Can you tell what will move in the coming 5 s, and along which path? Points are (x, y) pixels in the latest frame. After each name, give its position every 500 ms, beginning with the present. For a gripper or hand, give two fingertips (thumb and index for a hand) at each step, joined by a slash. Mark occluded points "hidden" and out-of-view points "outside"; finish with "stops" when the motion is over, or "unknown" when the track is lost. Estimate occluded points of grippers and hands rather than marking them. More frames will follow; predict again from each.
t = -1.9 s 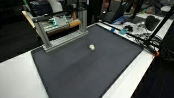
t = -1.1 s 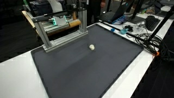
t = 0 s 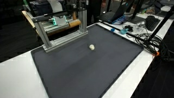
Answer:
human hand: (101, 7)/(103, 8) (99, 6)/(100, 8) (96, 6)/(97, 7) (98, 6)/(99, 8) stops
gripper: (69, 2)/(78, 1) (69, 2)/(78, 1) (69, 2)/(78, 2) (70, 2)/(79, 1) (69, 5)/(78, 4) (69, 7)/(77, 6) (69, 7)/(76, 7) (68, 7)/(77, 6) stops

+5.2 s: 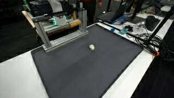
wooden dough roller: (75, 20) (75, 20) (75, 20) (75, 20) (74, 20) (74, 20) (75, 20) (76, 20) (81, 17) (86, 16) (87, 17)
human hand: (98, 7)/(99, 8) (98, 7)/(99, 8) (99, 6)/(100, 8) (99, 6)/(100, 8) (99, 6)/(100, 8) (99, 6)/(100, 8) (99, 6)/(100, 8) (98, 6)/(99, 8) (97, 5)/(98, 7) (97, 7)/(98, 9) (102, 10)/(103, 12)
gripper: (68, 5)/(77, 5) (67, 6)/(77, 5) (69, 6)/(76, 5) (70, 6)/(76, 6) (70, 6)/(76, 6) (70, 6)/(76, 6) (70, 6)/(75, 6) (71, 7)/(76, 6) (76, 0)/outside outside outside

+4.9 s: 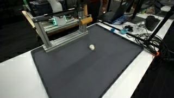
wooden dough roller: (86, 16) (90, 20) (95, 29) (97, 32) (94, 35) (92, 39) (94, 40) (94, 40) (92, 39) (92, 42) (92, 44)
gripper: outside (87, 3)/(91, 2) (97, 15)/(100, 14) (97, 18)/(101, 16) (93, 23)/(97, 21) (92, 27)/(96, 26) (93, 28)/(97, 26) (92, 27)/(96, 25) (91, 27)/(94, 26) (92, 31)/(96, 30) (91, 33)/(95, 32)

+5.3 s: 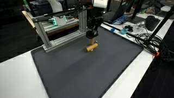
wooden dough roller: (92, 45) (93, 46) (95, 45) (93, 40) (91, 39) (90, 41) (91, 42) (91, 43) (91, 44) (89, 43) (85, 42)
human hand: outside outside outside (105, 3)/(106, 4) (100, 7)/(102, 8) (101, 8)/(102, 10) outside outside outside outside outside
gripper: (91, 33)/(95, 32) (92, 35)/(96, 34) (95, 34)/(99, 32) (91, 25)/(96, 24) (89, 26)/(94, 25) (89, 29)/(93, 28) (91, 32)/(95, 30) (91, 33)/(95, 31) (91, 33)/(95, 32) (91, 34)/(95, 32) (87, 35)/(91, 34)

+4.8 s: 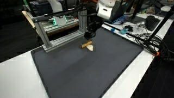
wooden dough roller: (87, 43) (86, 41) (90, 40) (92, 42) (91, 43) (89, 42) (87, 41) (90, 39) (90, 42) (90, 43) (91, 44)
gripper: (89, 35)/(93, 33) (87, 34)/(91, 33) (91, 28)/(95, 26) (94, 32)/(98, 31) (93, 34)/(97, 33) (90, 35)/(94, 33) (88, 34)/(92, 32) (92, 28)/(96, 27) (91, 34)/(95, 33) (92, 35)/(96, 33) (93, 35)/(97, 34)

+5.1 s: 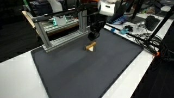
wooden dough roller: (91, 44) (92, 44) (95, 46) (100, 48) (96, 46) (91, 45) (87, 43) (85, 39) (84, 28) (89, 24) (92, 27)
gripper: (93, 36)/(97, 34) (93, 36)/(97, 34) (95, 37)/(100, 35) (100, 39)/(104, 37) (96, 33)/(100, 31) (92, 36)/(96, 34) (89, 35)/(93, 34) (87, 33)/(91, 31) (87, 12)/(89, 10) (93, 9)/(93, 7) (97, 12)/(96, 10)

